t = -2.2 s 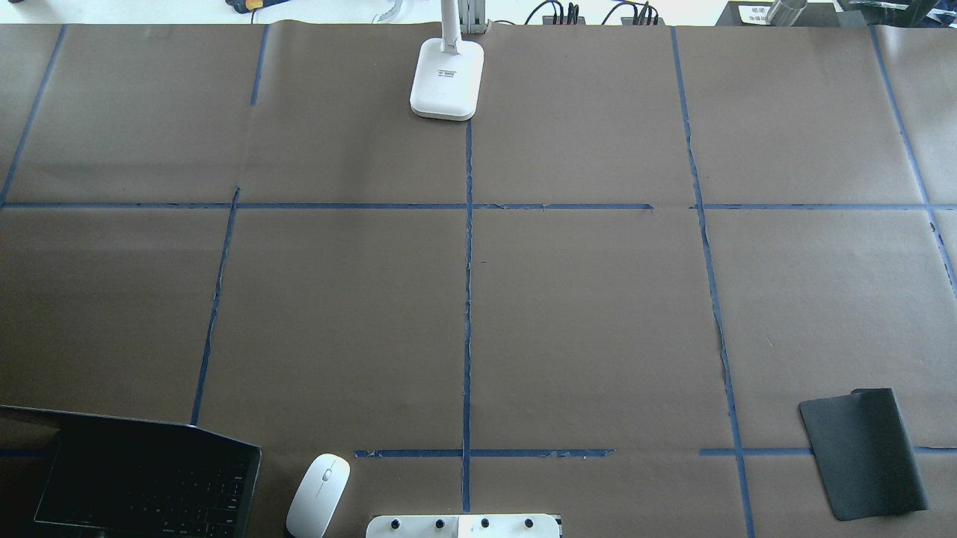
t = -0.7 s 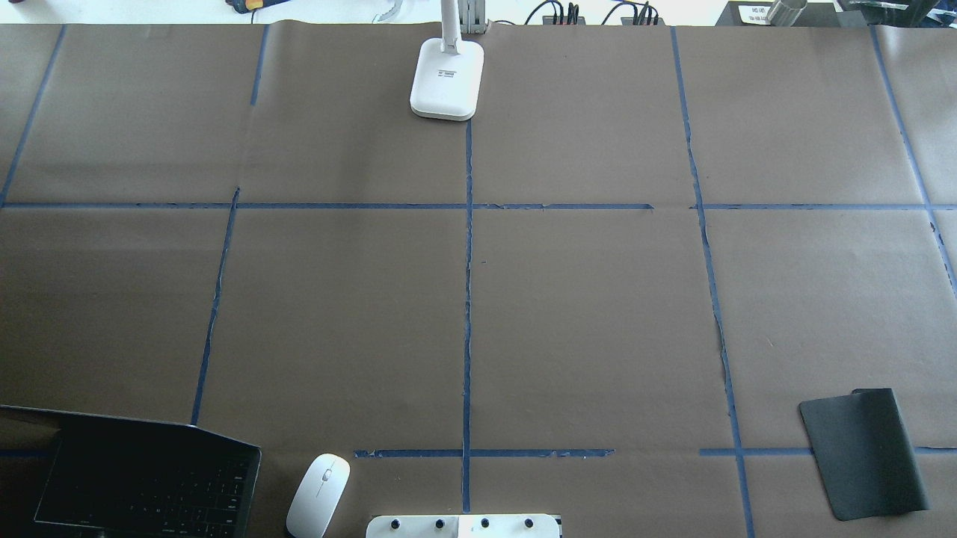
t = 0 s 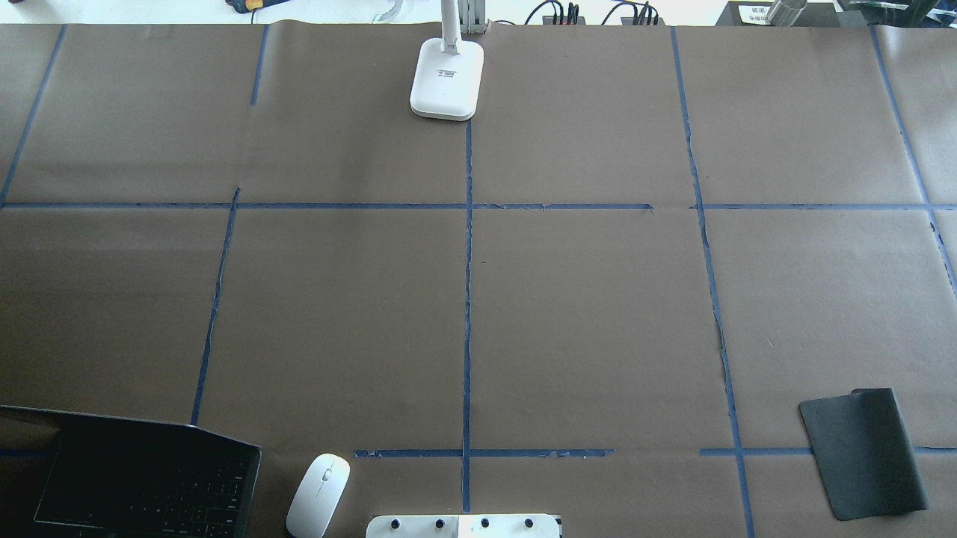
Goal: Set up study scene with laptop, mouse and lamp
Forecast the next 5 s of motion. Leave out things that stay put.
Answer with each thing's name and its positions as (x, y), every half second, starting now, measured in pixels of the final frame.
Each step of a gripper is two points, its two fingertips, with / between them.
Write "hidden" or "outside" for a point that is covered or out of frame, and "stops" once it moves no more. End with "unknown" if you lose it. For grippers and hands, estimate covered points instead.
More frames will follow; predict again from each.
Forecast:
grey laptop: (135, 484) (135, 484) (135, 484) (135, 484) (135, 484) (135, 484) (135, 484) (135, 484) (135, 484) (135, 481) (140, 452)
robot's left gripper: outside outside outside outside outside outside/(17, 319) (4, 403)/(53, 328) (38, 437)/(80, 361) (55, 473)/(93, 396) (67, 450)/(81, 417) (39, 382)/(40, 378)

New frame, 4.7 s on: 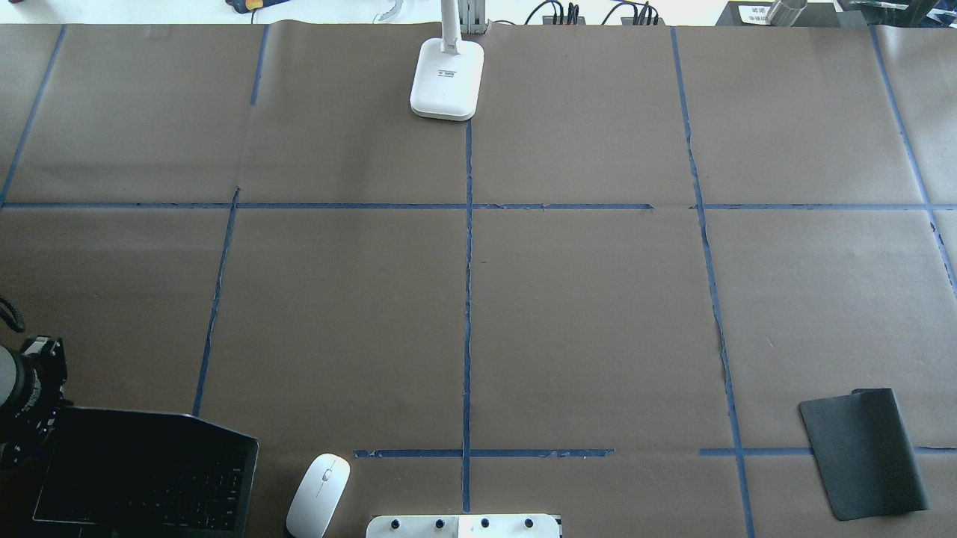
grey laptop: (135, 478) (144, 432) (154, 385) (232, 312) (311, 239) (387, 216) (444, 225) (457, 233) stops
robot's left gripper: (58, 414)/(61, 405) (36, 371)/(37, 368) (61, 298)/(62, 295) (143, 196)/(143, 193) (245, 135)/(245, 133) (360, 125)/(360, 123) (423, 144)/(423, 142) (439, 156)/(438, 149) (444, 167)/(443, 119) (402, 187)/(417, 121) (315, 240)/(360, 178)

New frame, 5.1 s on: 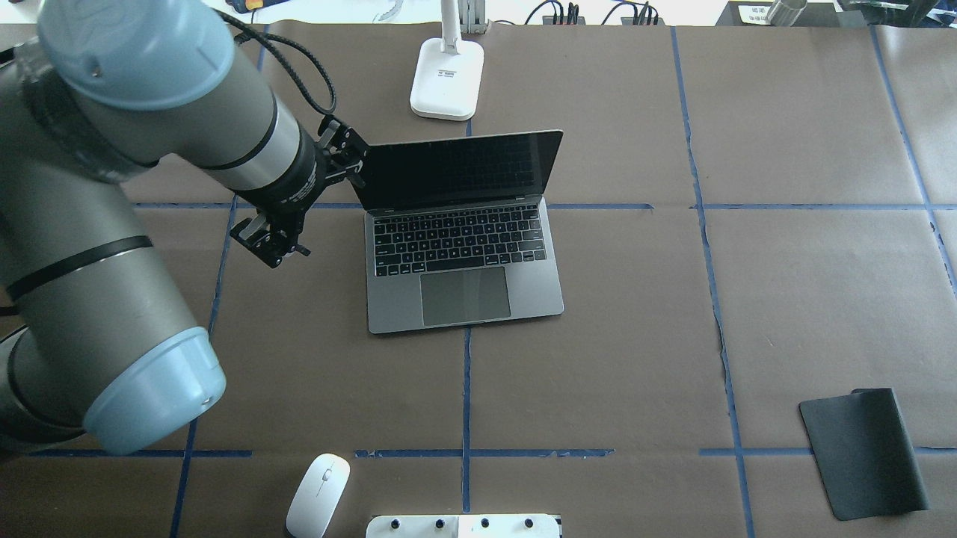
black mouse pad: (863, 454) (863, 454) (863, 454) (863, 454) (863, 454) (862, 453) (857, 450) (853, 447) (784, 403) (711, 365) (631, 319)
robot's left gripper: (308, 246)/(356, 185) (283, 286)/(343, 232) (287, 299)/(349, 244) (290, 308)/(352, 254) (290, 313)/(353, 259) (292, 317)/(355, 263) (292, 317)/(355, 264) (292, 317)/(355, 264) (286, 319)/(349, 266) (279, 322)/(341, 270) (278, 321)/(340, 269)
robot's right gripper: outside (885, 287)/(944, 295) (873, 373)/(932, 377) (863, 423)/(923, 425) (868, 437)/(927, 437) (876, 442)/(933, 443) (893, 447)/(906, 448) (892, 442)/(892, 442) (822, 395)/(822, 395) (744, 358)/(744, 358) (656, 313)/(656, 313)

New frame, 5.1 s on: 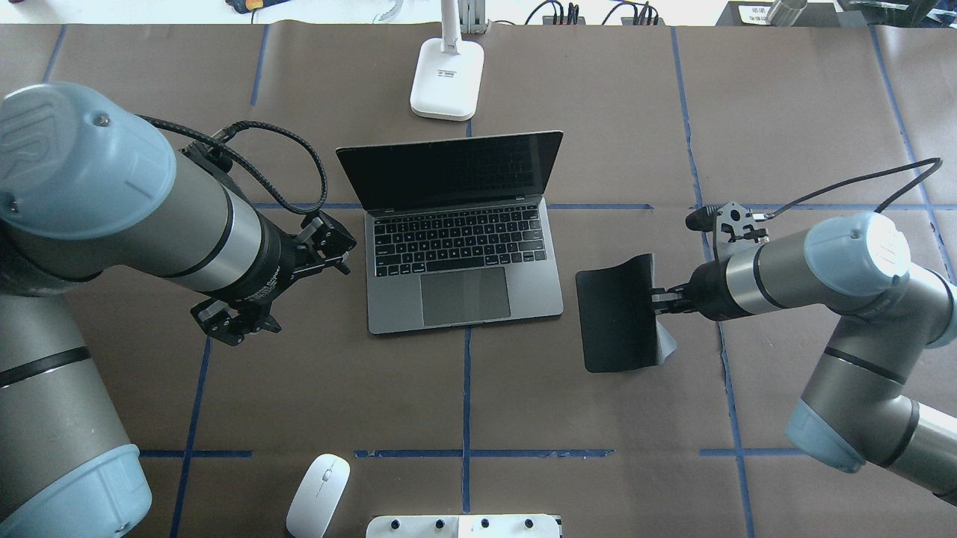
black mouse pad: (622, 314) (597, 275) (603, 271) (612, 269) (620, 271) stops
robot's left gripper: (278, 321)/(340, 269) (279, 321)/(341, 268) (279, 321)/(342, 268) (279, 321)/(342, 268) (275, 323)/(337, 271) (264, 355)/(331, 313) (259, 414)/(330, 393) (262, 481)/(330, 473) (267, 510)/(333, 506) (277, 508)/(340, 505) (282, 509)/(343, 506)
robot's right gripper: (649, 308)/(650, 308) (614, 270)/(615, 270) (626, 261)/(626, 261) (633, 263)/(634, 263) (617, 258)/(647, 262) (620, 239)/(670, 246) (653, 208)/(707, 216) (708, 191)/(768, 188) (740, 188)/(803, 181) stops

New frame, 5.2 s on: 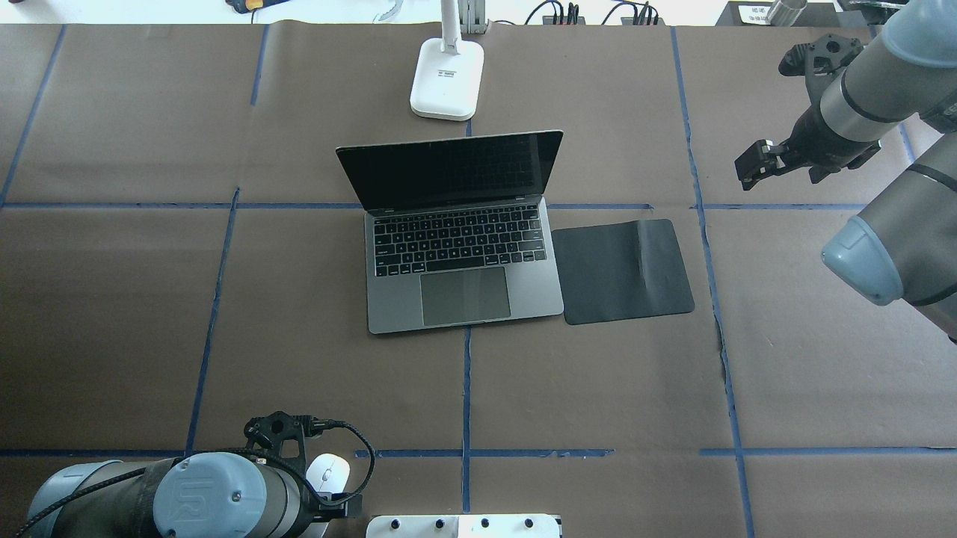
white computer mouse: (317, 496) (321, 491) (323, 475) (370, 418) (475, 355) (568, 306) (587, 286) (607, 265) stops
robot's left gripper: (285, 510)/(345, 507) (302, 510)/(345, 508) (302, 492)/(346, 489) (336, 438)/(381, 434) (453, 373)/(497, 369) (562, 310)/(603, 304) (596, 287)/(636, 282) (590, 275)/(628, 270) (582, 273)/(621, 267) (574, 270)/(630, 262) (561, 252)/(616, 240)
robot's right gripper: (746, 185)/(809, 178) (747, 184)/(810, 177) (749, 182)/(812, 175) (753, 178)/(816, 173) (806, 174)/(870, 165) (877, 181)/(941, 168) (899, 187)/outside (901, 186)/outside stops

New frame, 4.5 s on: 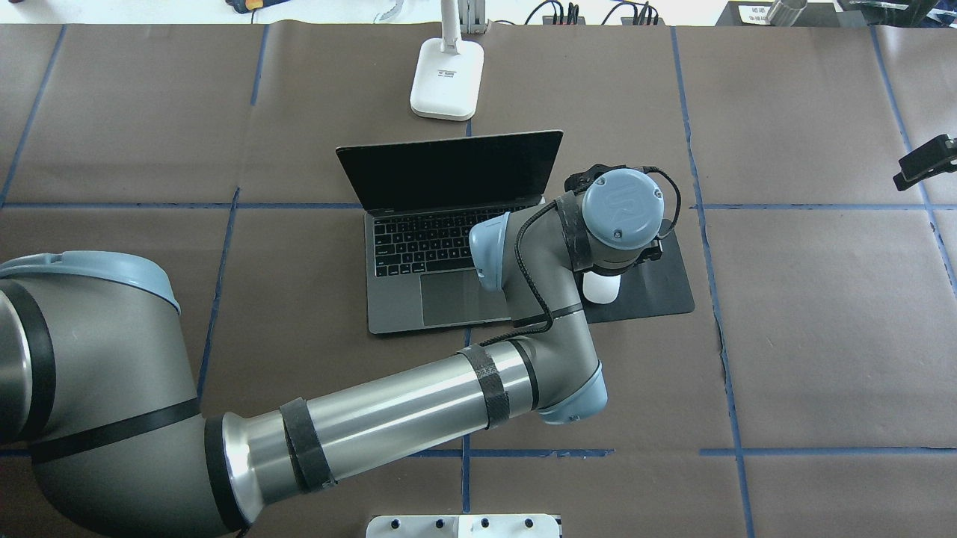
robot's left gripper: (575, 268)/(630, 259) (556, 252)/(611, 240) (474, 274)/(532, 260) (364, 293)/(427, 288) (221, 274)/(284, 282) (50, 240)/(112, 252) outside outside outside stops
robot's right gripper: (902, 184)/outside (905, 182)/outside (913, 181)/outside (931, 196)/outside outside outside outside stops

